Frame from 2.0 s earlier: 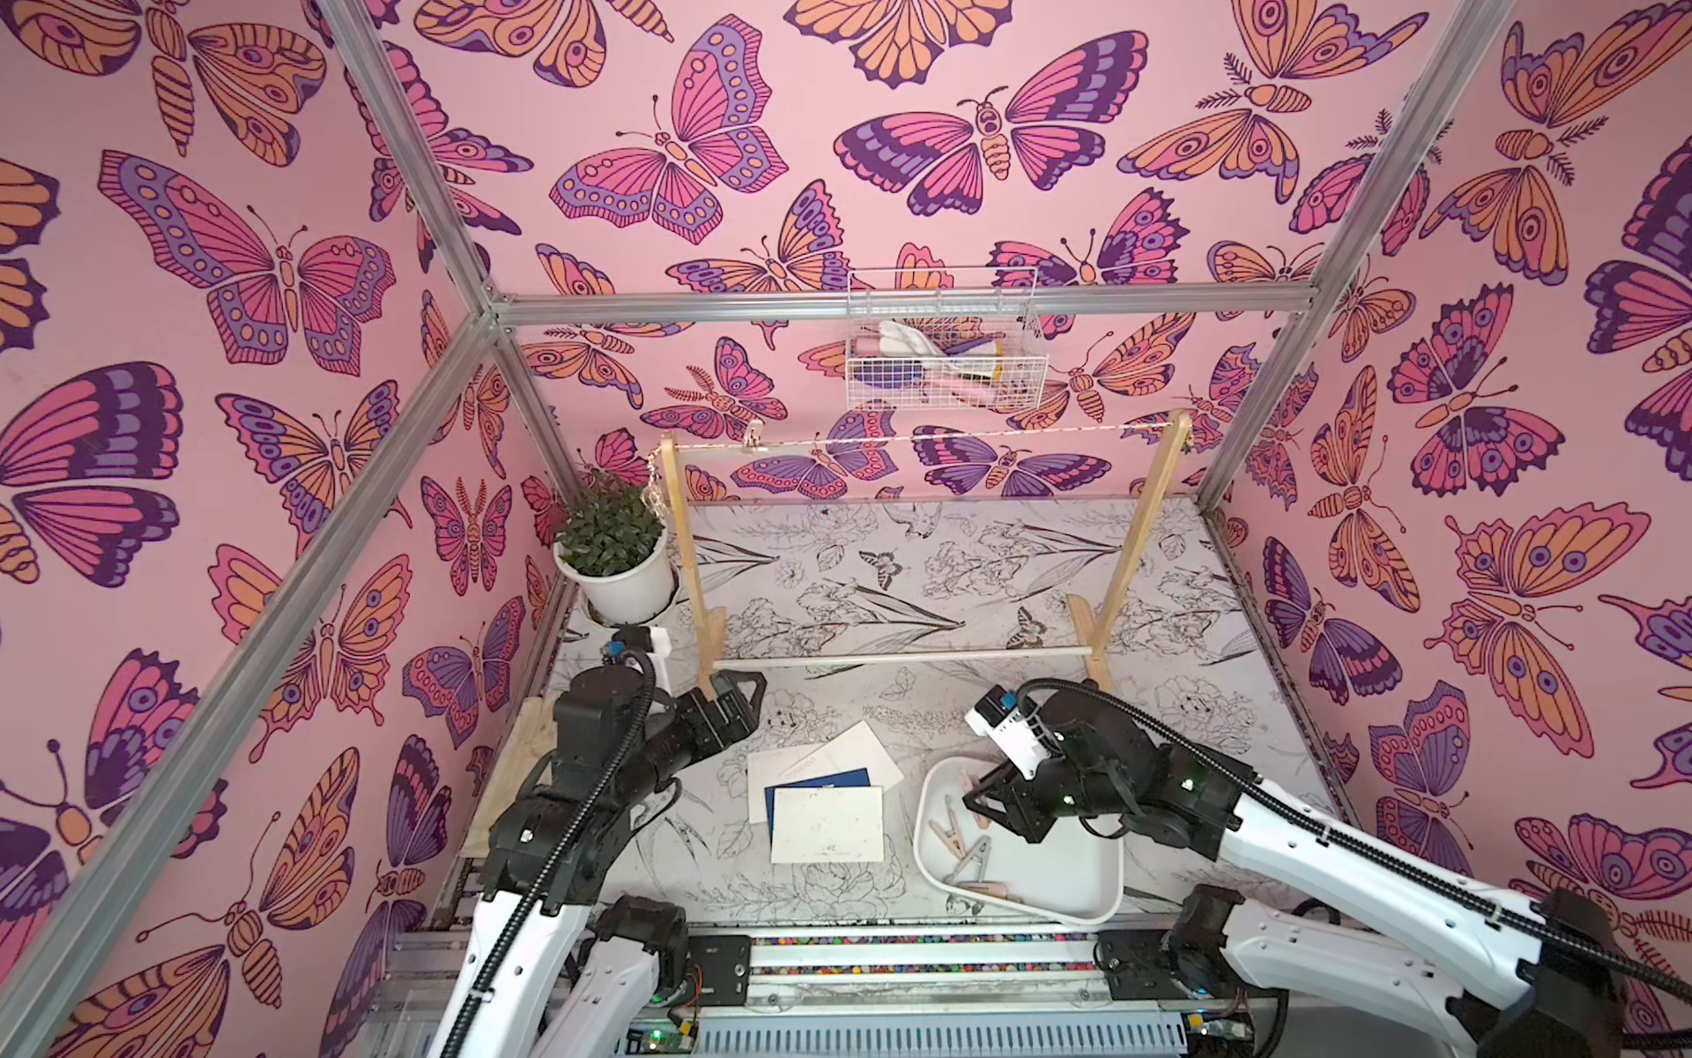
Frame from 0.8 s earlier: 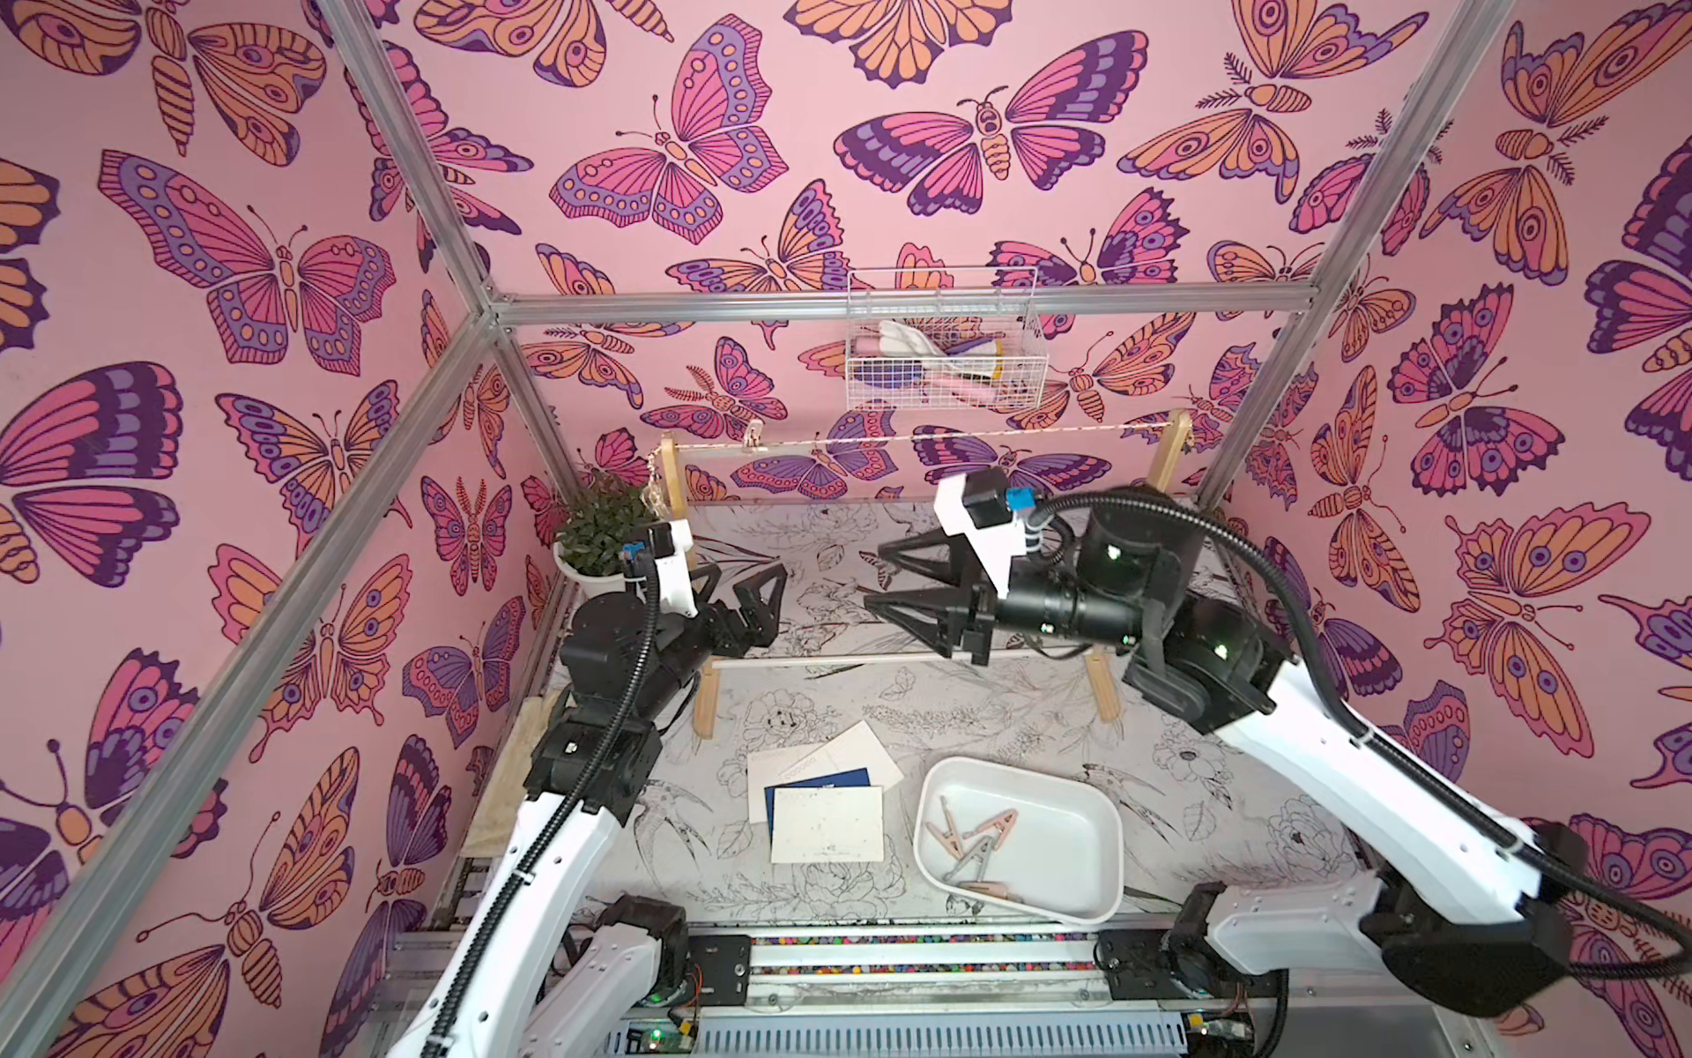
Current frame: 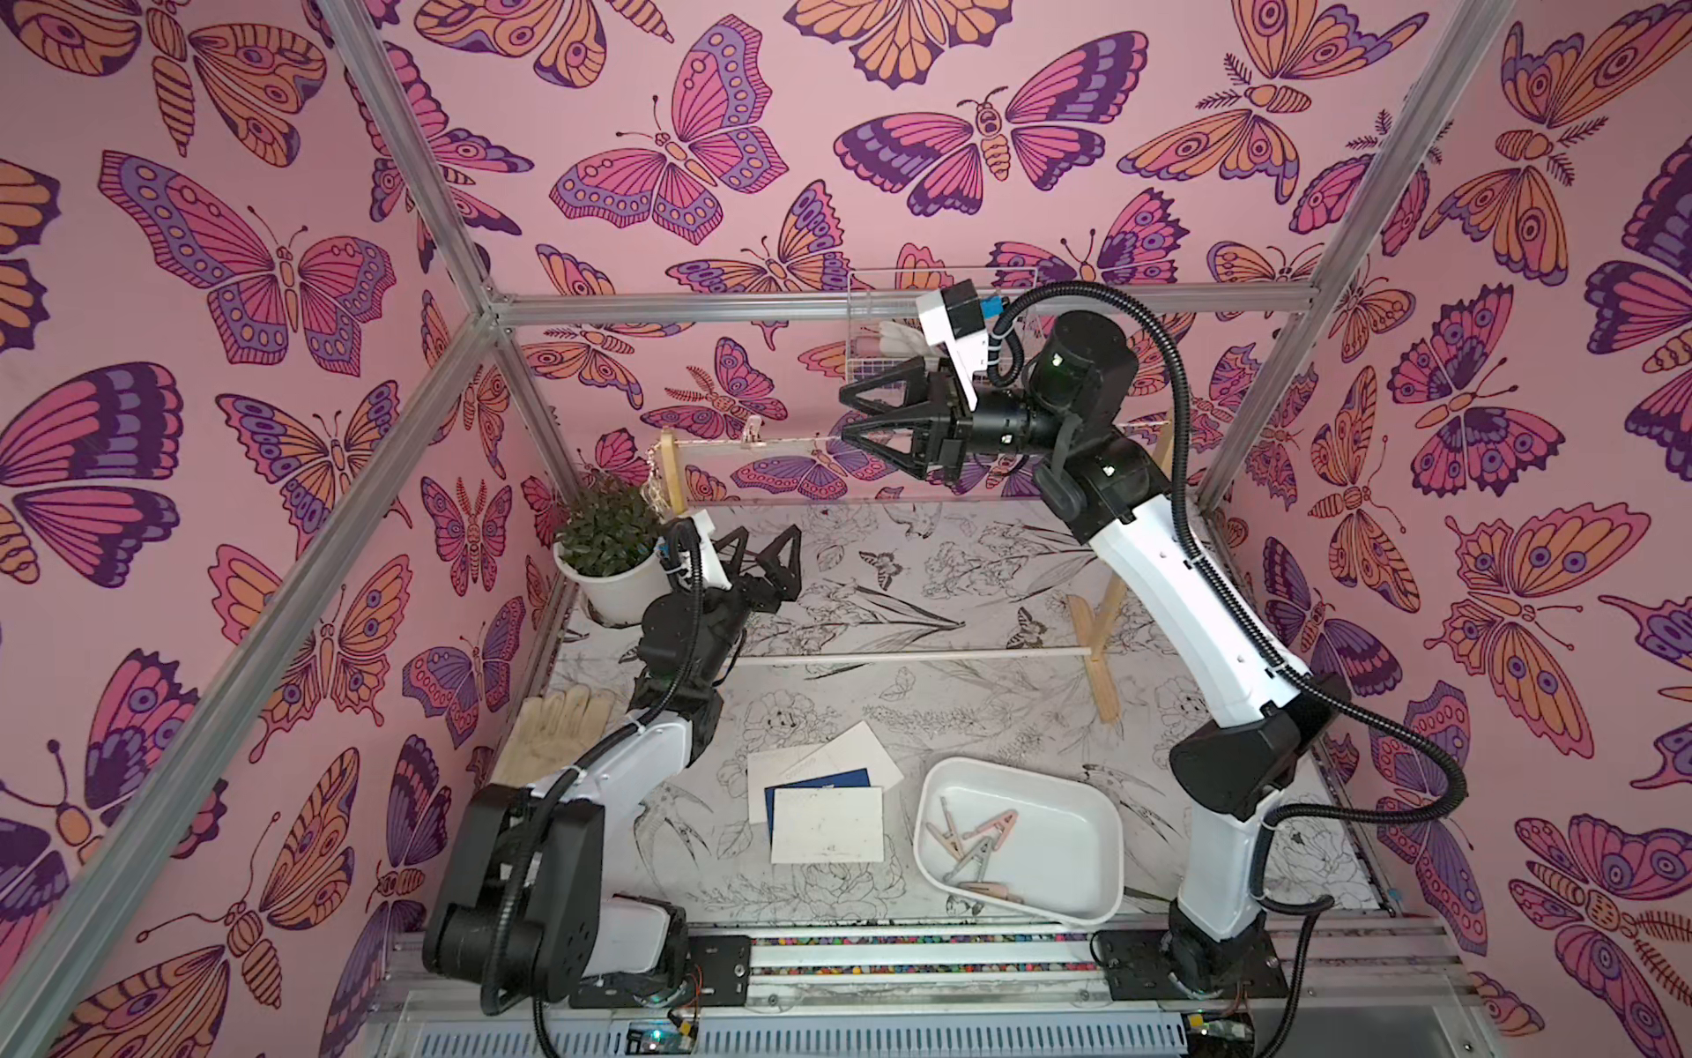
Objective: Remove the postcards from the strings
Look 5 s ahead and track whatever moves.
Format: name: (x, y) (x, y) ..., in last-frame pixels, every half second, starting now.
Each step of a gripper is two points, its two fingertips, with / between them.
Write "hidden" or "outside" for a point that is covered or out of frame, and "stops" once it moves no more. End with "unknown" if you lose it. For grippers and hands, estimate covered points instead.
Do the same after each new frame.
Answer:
robot's left gripper: (746, 529)/(798, 528) (753, 493)/(807, 498) (781, 487)/(838, 509) (784, 472)/(849, 500) (786, 457)/(851, 482) (780, 445)/(847, 470) (778, 443)/(845, 469) (780, 466)/(844, 494) (734, 498)/(808, 532) (643, 544)/(741, 577) (643, 571)/(737, 597)
robot's right gripper: (843, 430)/(841, 396) (851, 432)/(845, 395) (850, 441)/(843, 406) (861, 446)/(853, 408) (866, 449)/(857, 410) (871, 453)/(861, 413) (871, 453)/(861, 413) (871, 453)/(861, 413) (858, 474)/(849, 428) (809, 494)/(805, 448) (757, 501)/(761, 447)

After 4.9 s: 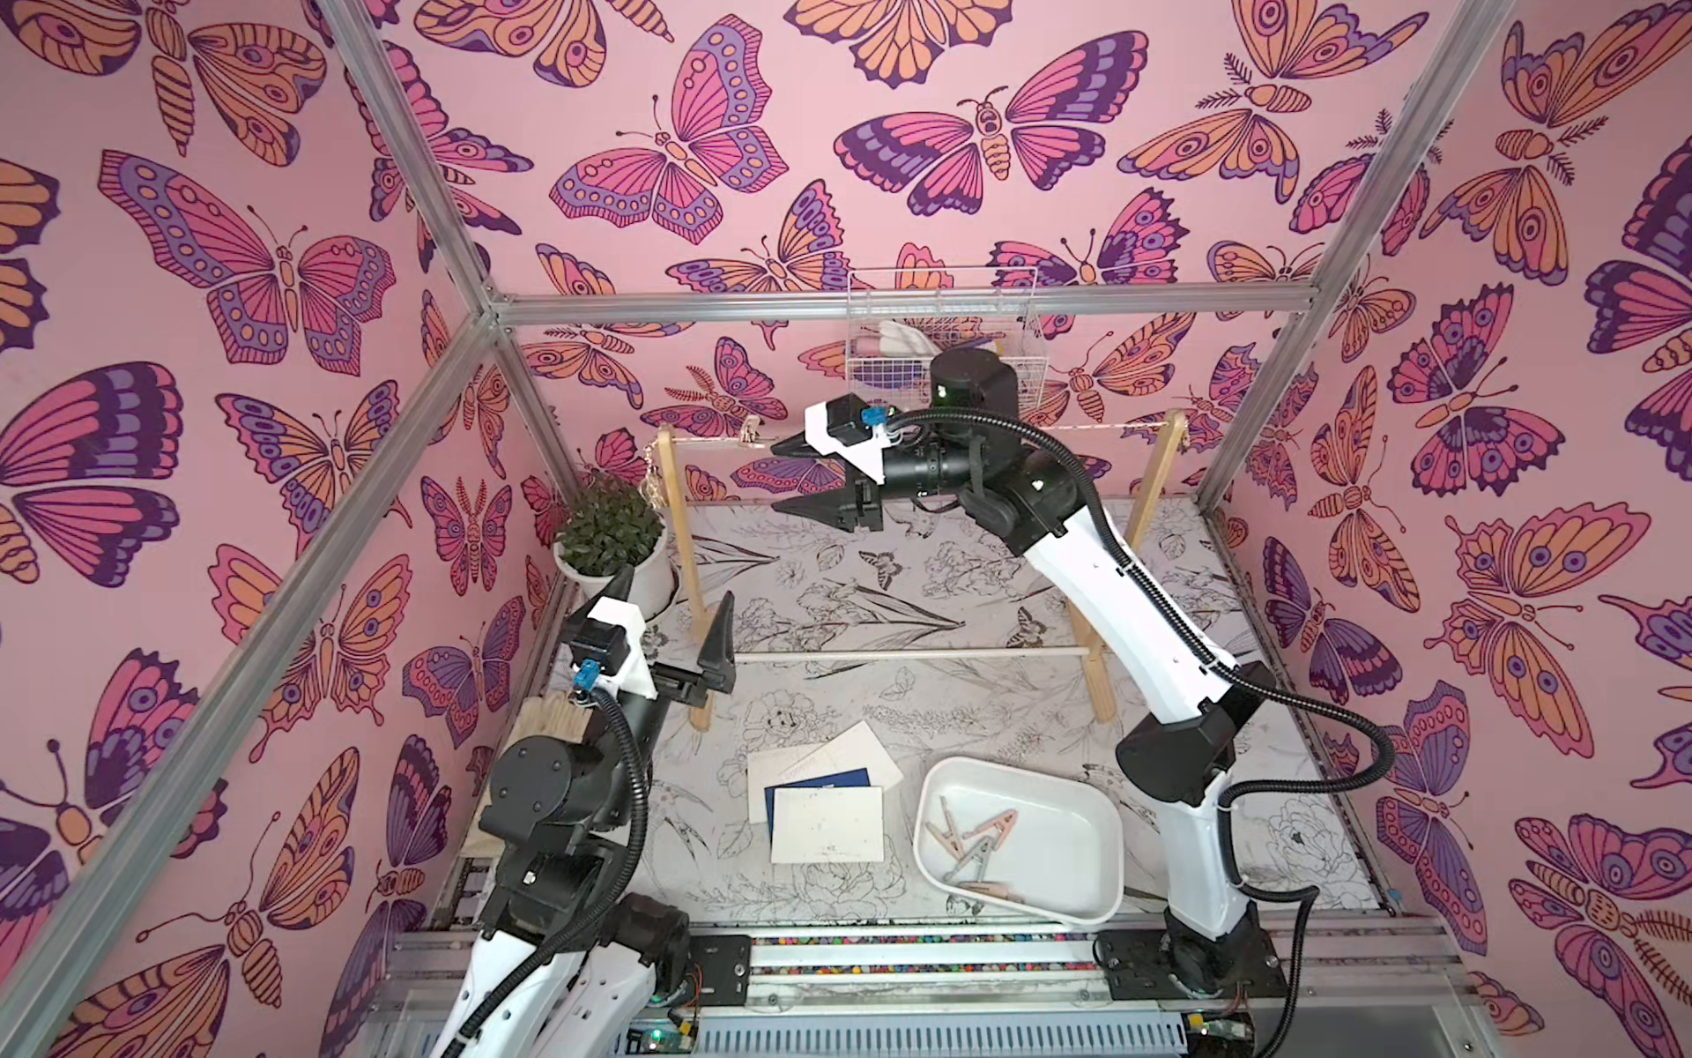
white postcard: (740, 444) (738, 457) (738, 448) (738, 447) (738, 447) (738, 447) (738, 447) (737, 453) (785, 620) (822, 610) (859, 600)
robot's left gripper: (633, 567)/(730, 592) (647, 581)/(741, 611) (655, 584)/(749, 619) (680, 588)/(768, 634) (685, 589)/(772, 636) stops
robot's right gripper: (774, 504)/(774, 452) (743, 491)/(752, 439) (756, 491)/(768, 440) (749, 459)/(765, 405) (735, 473)/(749, 420) (733, 470)/(745, 420) (733, 462)/(743, 420) (734, 454)/(742, 424) (734, 449)/(740, 425) (736, 446)/(741, 425) (752, 437)/(758, 415)

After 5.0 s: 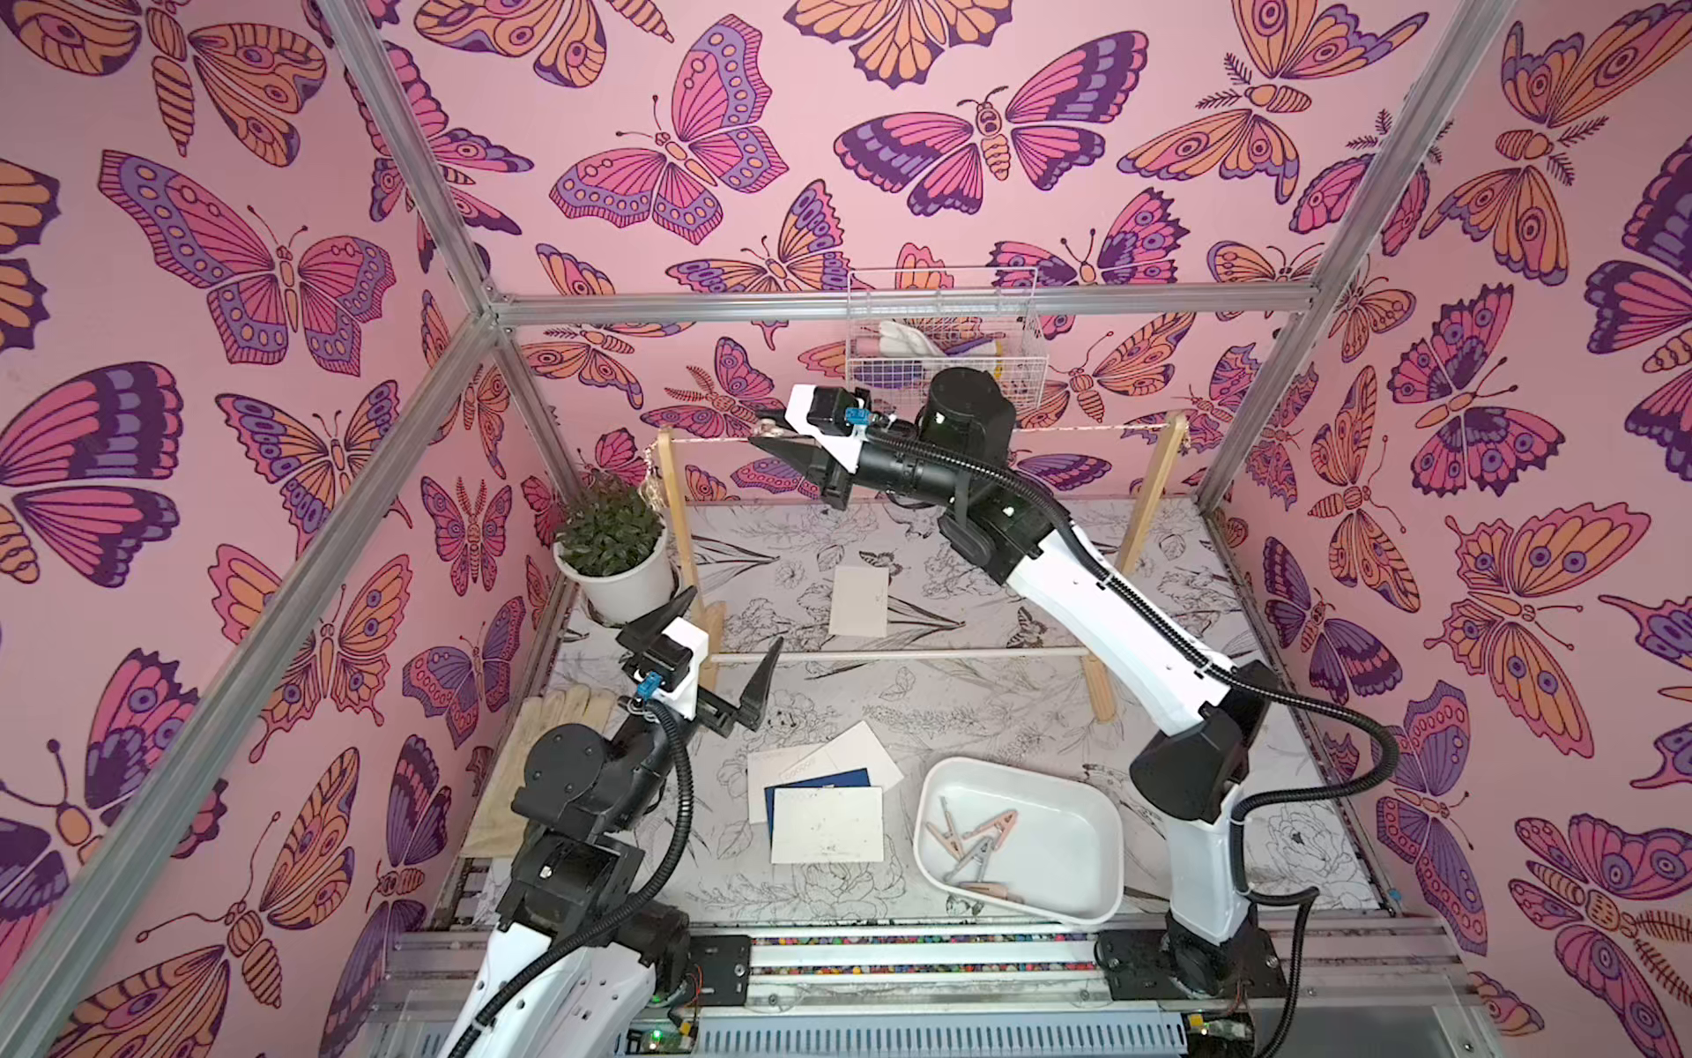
pale wooden clothespin: (772, 426) (901, 526) hidden (973, 799) stops
robot's left gripper: (696, 589)/(780, 637) (708, 585)/(788, 628) (709, 579)/(786, 608) (702, 577)/(781, 603) (689, 577)/(771, 603) stops
robot's right gripper: (752, 437)/(758, 415) (882, 532)/(891, 509) (959, 697)/(970, 679) (974, 777)/(993, 756) (945, 725)/(979, 692) (850, 628)/(876, 611) (850, 574)/(873, 568) (840, 554)/(891, 549) (839, 540)/(890, 544) (830, 546)/(876, 558) (827, 548)/(869, 566)

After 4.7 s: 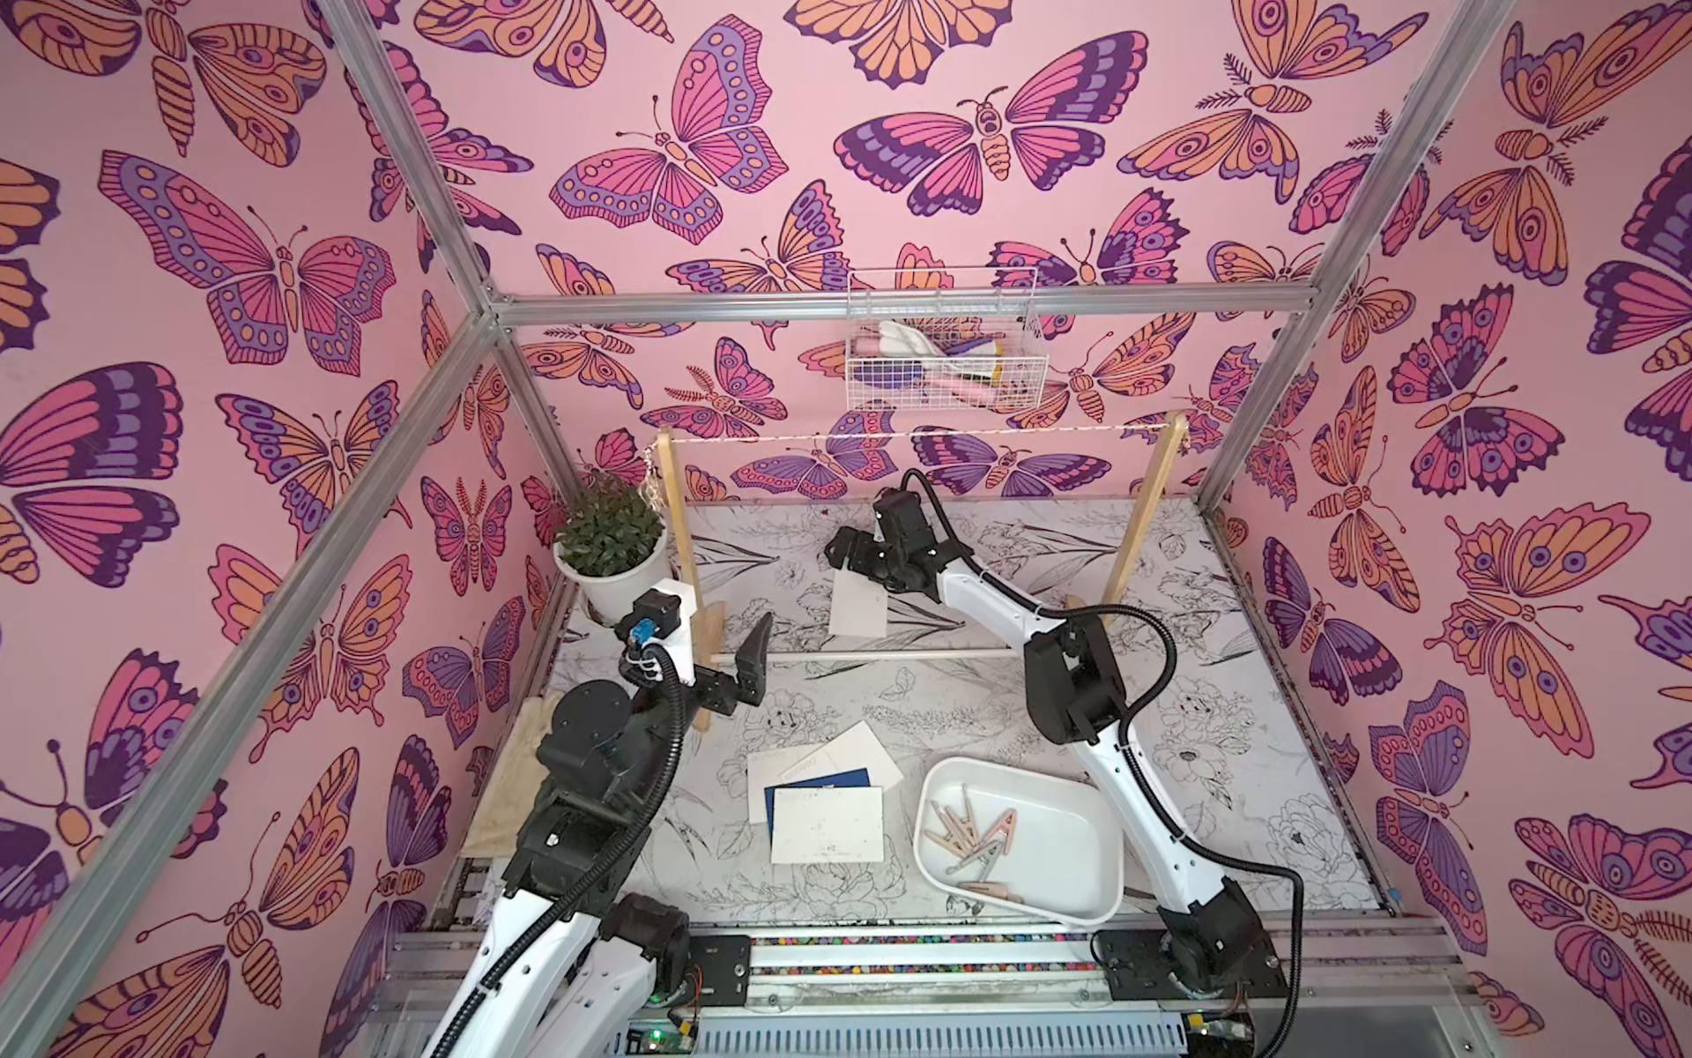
white postcard: (859, 600) (861, 605) (870, 627) (870, 651) (870, 651) (870, 651) (869, 652) (862, 664) stops
robot's right gripper: (827, 549)/(871, 565) (827, 551)/(869, 569) (833, 577)/(878, 593) (829, 601)/(876, 615) (820, 557)/(867, 566) (829, 590)/(876, 600) (829, 597)/(875, 605) (836, 616)/(884, 618) (845, 604)/(895, 582) (854, 678)/(894, 646) (830, 722)/(863, 691)

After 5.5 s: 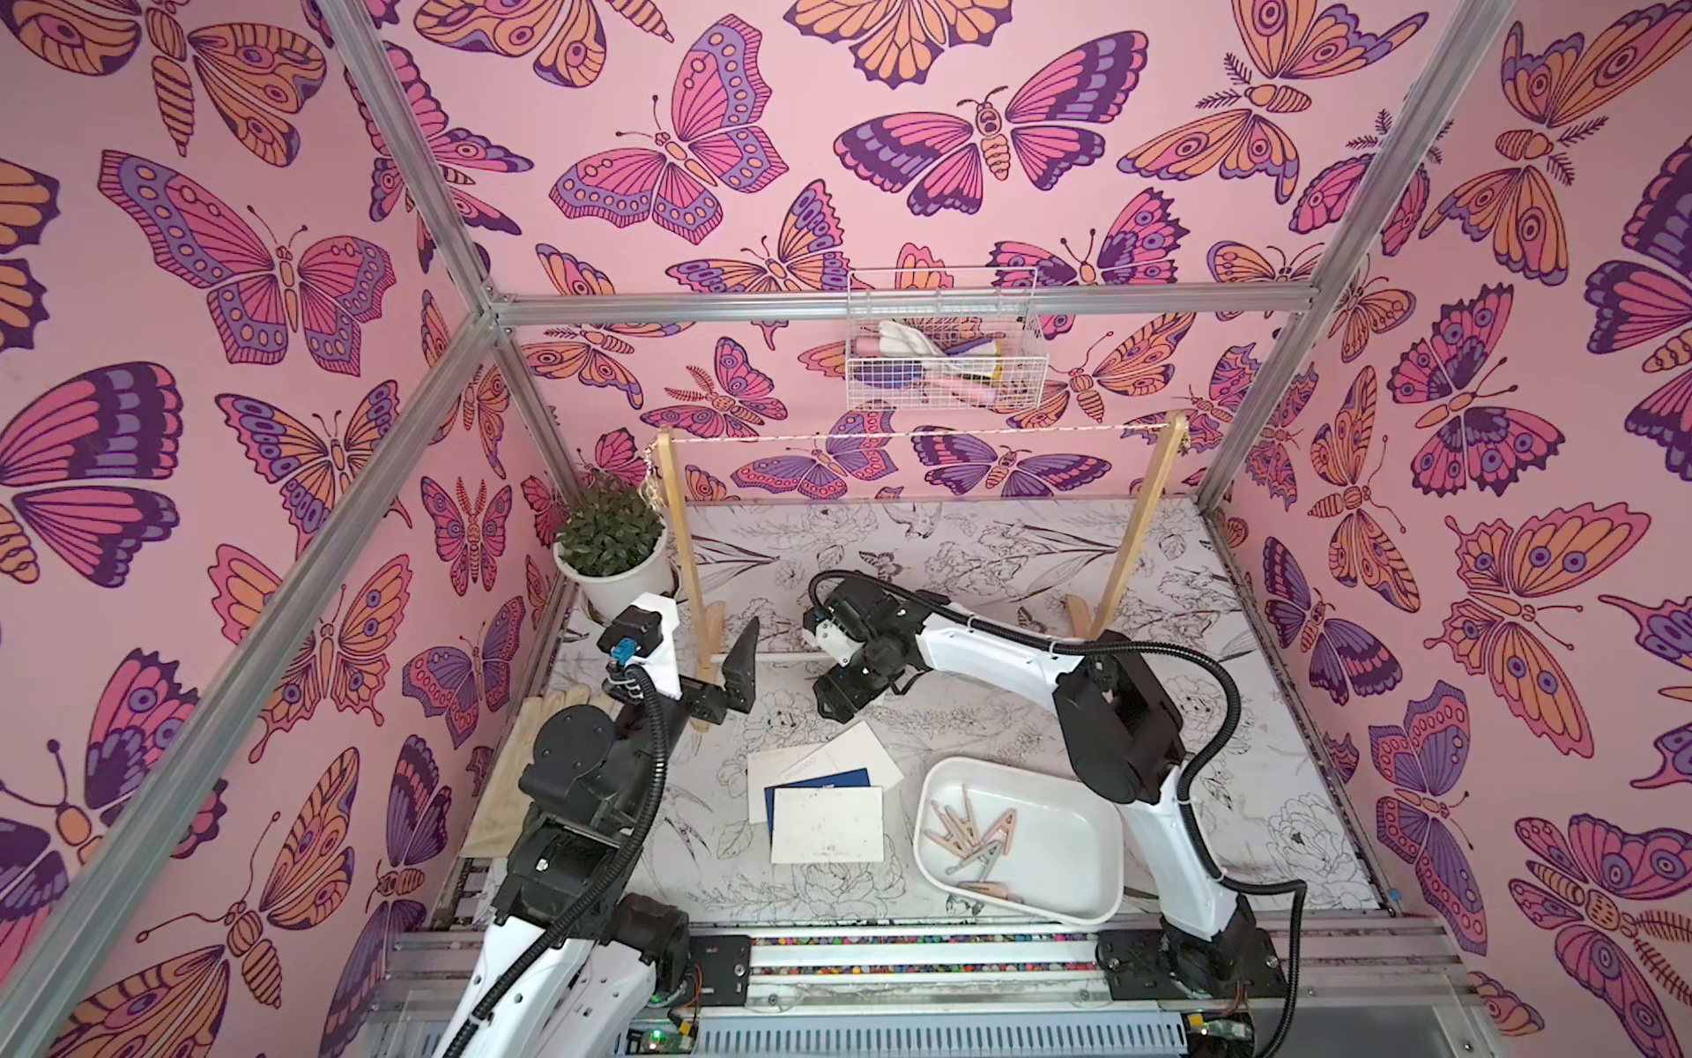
white postcard: (862, 664) (862, 664) (857, 681) (845, 718) (841, 730) (841, 730) (837, 732) (825, 741) (815, 751) stops
speckled white postcard: (828, 825) (828, 825) (827, 831) (825, 844) (825, 849) stops
robot's right gripper: (822, 714)/(857, 685) (816, 704)/(852, 679) (813, 711)/(848, 687) (802, 760)/(835, 734) (798, 739)/(834, 712) (802, 706)/(839, 682) (800, 724)/(835, 699) (777, 735)/(811, 709) (767, 753)/(795, 724) (768, 767)/(792, 737) (779, 778)/(803, 745)

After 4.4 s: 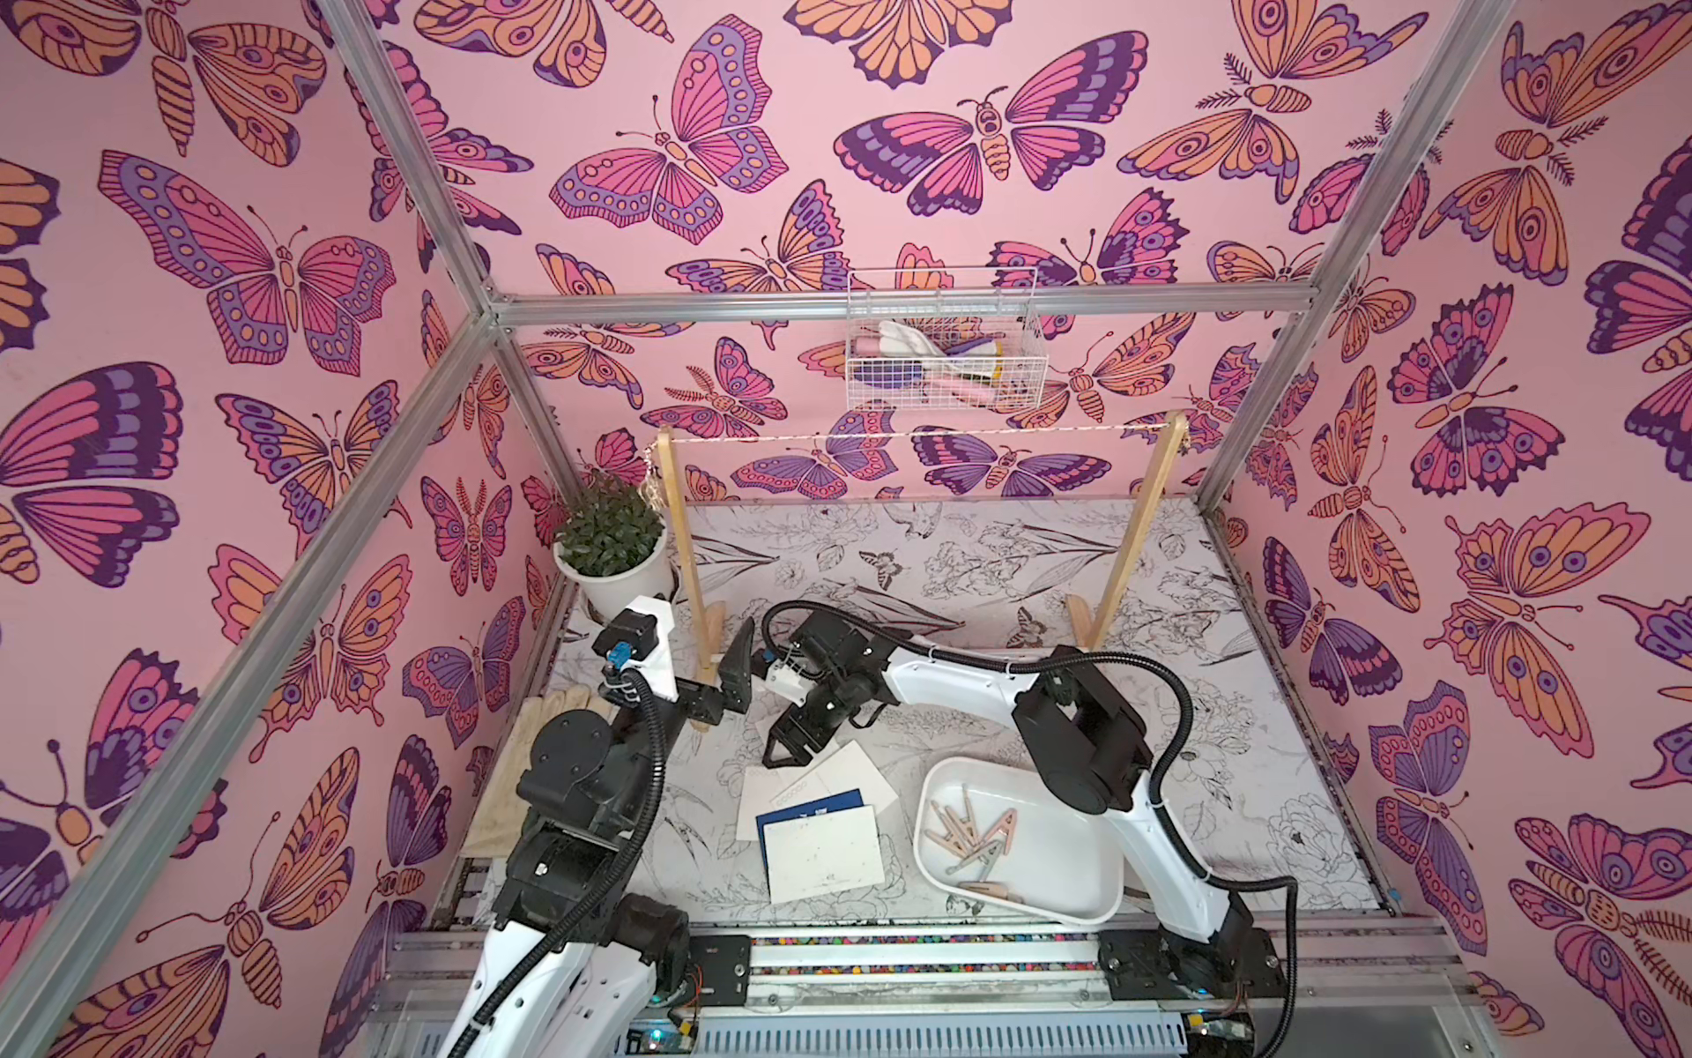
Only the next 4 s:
robot's left gripper: (664, 597)/(750, 618) (663, 597)/(749, 618) (660, 602)/(746, 621) (674, 599)/(756, 615) (674, 624)/(749, 625) (649, 650)/(718, 643) (663, 649)/(728, 648) stops
robot's right gripper: (767, 765)/(791, 735) (778, 777)/(801, 745) (787, 756)/(813, 715) (931, 696)/(976, 654) (1088, 658)/(1158, 658) (1111, 668)/(1179, 673) (1106, 652)/(1170, 655) stops

